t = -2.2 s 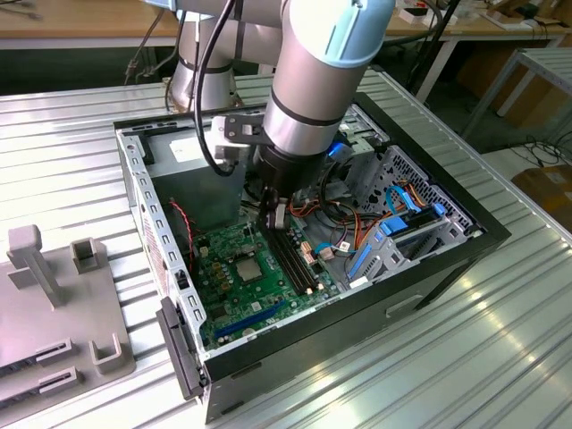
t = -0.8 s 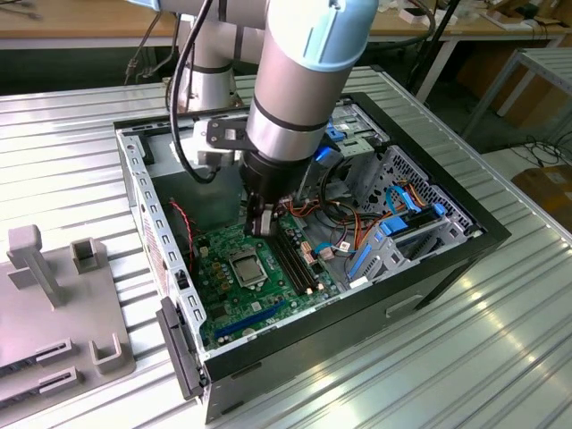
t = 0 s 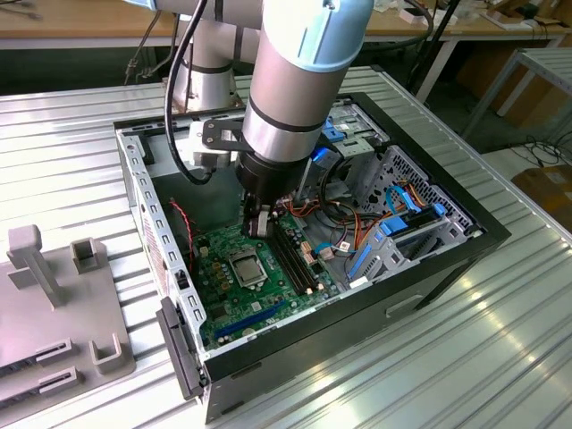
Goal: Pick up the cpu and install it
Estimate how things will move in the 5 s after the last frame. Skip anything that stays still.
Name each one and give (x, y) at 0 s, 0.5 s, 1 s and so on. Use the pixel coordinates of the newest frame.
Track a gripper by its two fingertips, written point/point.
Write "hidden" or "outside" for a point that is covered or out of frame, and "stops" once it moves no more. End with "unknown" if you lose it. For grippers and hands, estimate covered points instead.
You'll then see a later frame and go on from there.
gripper: (250, 232)/(250, 232) (250, 232)/(250, 232) (250, 232)/(250, 232) (261, 229)/(261, 229) (264, 227)/(264, 228) (267, 224)/(267, 225) (261, 220)/(261, 220) (262, 222)/(262, 222) (263, 224)/(263, 224) stops

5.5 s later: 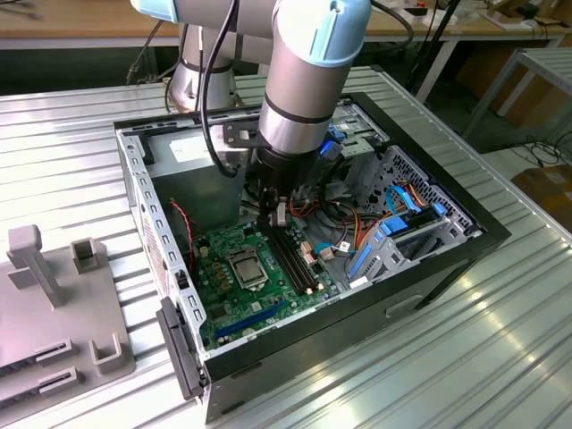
gripper: (264, 229)/(264, 229) (264, 229)/(264, 229) (265, 230)/(265, 230) (266, 232)/(266, 233) (266, 234)/(266, 234) (267, 236)/(267, 236) (267, 238)/(268, 238) (269, 242)/(269, 242) (271, 246)/(271, 246) (272, 249)/(272, 249) (273, 252)/(273, 252)

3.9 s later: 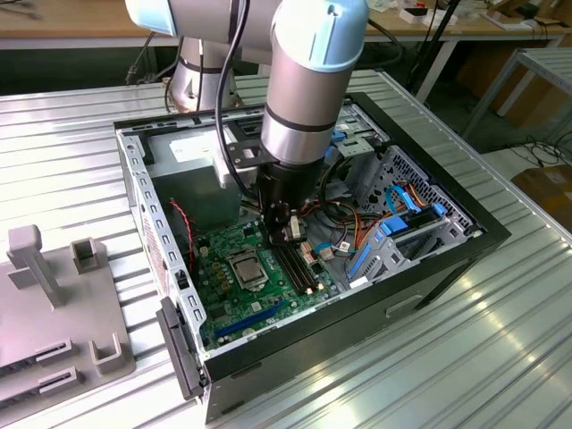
gripper: (271, 245)/(271, 246) (272, 248)/(272, 248) (273, 251)/(273, 252) (274, 256)/(275, 256) (275, 257)/(275, 257) (275, 258)/(275, 258) (274, 260)/(274, 260) (275, 264)/(276, 264) stops

